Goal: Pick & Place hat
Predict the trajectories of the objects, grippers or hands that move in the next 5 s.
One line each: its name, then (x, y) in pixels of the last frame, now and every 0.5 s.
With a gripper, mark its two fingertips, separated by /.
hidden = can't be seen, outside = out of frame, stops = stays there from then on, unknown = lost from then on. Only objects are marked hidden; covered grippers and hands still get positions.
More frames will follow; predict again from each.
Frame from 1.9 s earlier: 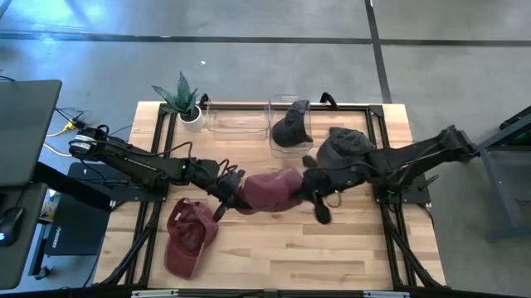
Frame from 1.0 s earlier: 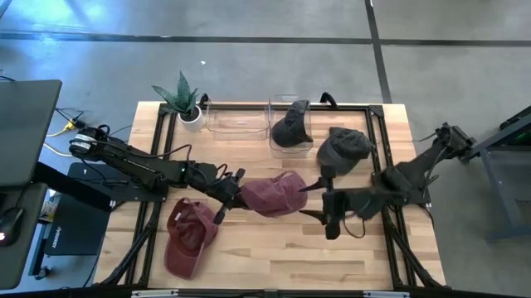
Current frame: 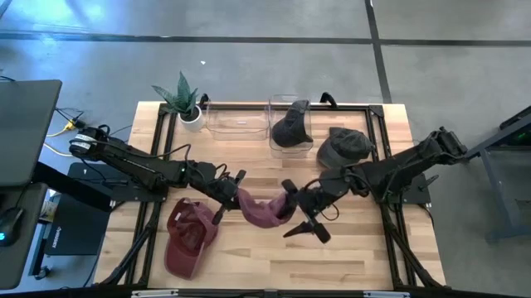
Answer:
robot's right gripper: (283, 236)/(274, 221) (288, 218)/(282, 198) (289, 233)/(280, 213) (269, 198)/(268, 190) (246, 229)/(245, 227) (279, 214)/(279, 213) (266, 218)/(266, 218) (253, 242)/(253, 242) (263, 217)/(263, 217) (271, 237)/(271, 237) (251, 222)/(251, 222)

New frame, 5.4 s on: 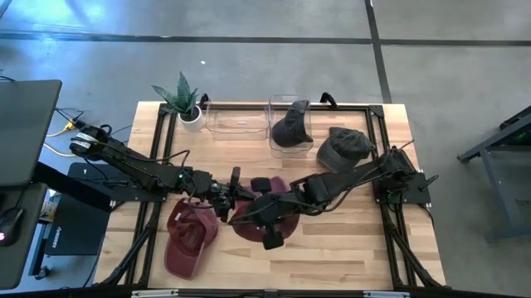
maroon baseball cap: (265, 210) (265, 210) (265, 210) (265, 208) (266, 201) (267, 199) (264, 202) (261, 206) (258, 208) (258, 210) (257, 220)
robot's left gripper: (258, 201)/(258, 202) (257, 205)/(257, 205) (257, 205)/(257, 205) (258, 202)/(258, 202) (260, 195)/(260, 195) (260, 192)/(260, 192) (252, 186)/(249, 198) (248, 194)/(241, 211) (260, 200)/(253, 217) (262, 213)/(262, 214) (259, 218)/(258, 218)
robot's right gripper: (247, 217)/(247, 217) (242, 206)/(242, 206) (267, 209)/(267, 209) (282, 229)/(281, 224) (274, 241)/(271, 221) (274, 228)/(273, 226) (269, 213)/(269, 212) (265, 211)/(265, 210) (259, 202)/(258, 201) (260, 211)/(259, 208) (280, 212)/(276, 197)

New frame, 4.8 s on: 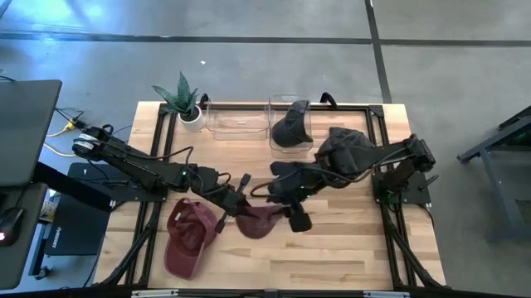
maroon baseball cap: (258, 219) (256, 221) (260, 228) (263, 235) (266, 242) (266, 238) stops
robot's left gripper: (260, 216)/(260, 217) (254, 223)/(254, 223) (243, 229)/(243, 229) (240, 230)/(240, 230) (252, 231)/(248, 235) (257, 227)/(254, 229) (260, 227)/(259, 227) (258, 228)/(258, 228) (253, 233)/(253, 233) (258, 229)/(257, 229) (257, 232)/(253, 235)
robot's right gripper: (271, 215)/(268, 204) (278, 216)/(274, 202) (289, 251)/(280, 242) (276, 243)/(275, 242) (279, 236)/(279, 236) (284, 228)/(281, 224) (281, 232)/(272, 221) (281, 231)/(272, 222) (290, 237)/(283, 229) (279, 233)/(272, 226) (278, 234)/(278, 234)

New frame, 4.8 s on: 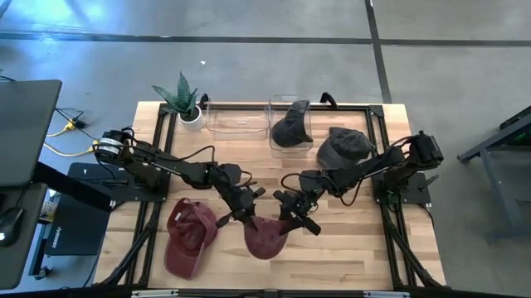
maroon baseball cap: (265, 237) (264, 237) (263, 238) (262, 237) (266, 235) (267, 236) (266, 237) (262, 238) (253, 177) (236, 117) (237, 111)
robot's left gripper: (258, 230)/(258, 230) (248, 237)/(243, 239) (254, 230)/(249, 234) (258, 229)/(253, 233) (260, 223)/(250, 231) (267, 220)/(258, 229) (269, 224)/(264, 230) (259, 230)/(258, 230) (247, 169)/(247, 169) (239, 105)/(239, 105) (241, 105)/(241, 105)
robot's right gripper: (279, 235)/(276, 231) (280, 235)/(279, 235) (281, 237)/(281, 236) (281, 236)/(280, 236) (280, 236)/(280, 235) (277, 233)/(277, 232) (276, 229)/(275, 228) (283, 235)/(281, 232) (291, 223)/(289, 219) (288, 210)/(287, 205) (287, 208)/(287, 203)

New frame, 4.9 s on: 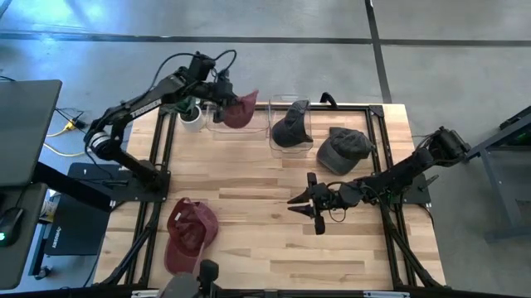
robot's left gripper: (241, 102)/(241, 102) (239, 102)/(239, 102) (242, 108)/(242, 108) (244, 109)/(244, 109) (245, 101)/(245, 110) (237, 83)/(241, 94) (243, 91)/(246, 100) (266, 165)/(265, 173) (267, 185)/(268, 192) stops
robot's right gripper: (287, 208)/(287, 203) (287, 208)/(287, 203) (287, 208)/(287, 203) (287, 208)/(287, 203) (287, 208)/(287, 203) (287, 208)/(287, 203) (287, 208)/(287, 203) (301, 213)/(302, 208) (327, 199)/(330, 194) (326, 171)/(332, 161) (335, 154)/(336, 152)

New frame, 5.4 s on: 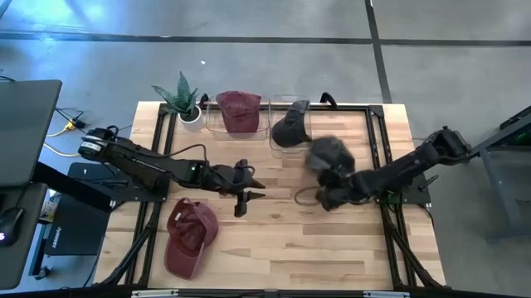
dark gray baseball cap: (329, 158) (290, 238) (270, 192) (275, 168) (276, 159) (274, 160) (269, 162) (265, 163) (268, 170) (279, 187) (278, 202)
robot's left gripper: (265, 189)/(265, 195) (254, 200)/(252, 208) (251, 201)/(250, 209) (247, 197)/(246, 203) (258, 196)/(258, 205) (259, 187)/(257, 195) (264, 183)/(260, 192) (262, 185)/(260, 189) (258, 192)/(258, 192) (256, 204)/(256, 204) (257, 206)/(257, 206)
robot's right gripper: (322, 171)/(322, 170) (305, 221)/(305, 220) (290, 193)/(290, 192) (281, 183)/(281, 183) (279, 186)/(279, 185) (280, 192)/(280, 192) (276, 193)/(276, 192) (274, 194)/(275, 193) (278, 235)/(277, 221) (307, 206)/(307, 186) (295, 241)/(285, 224)

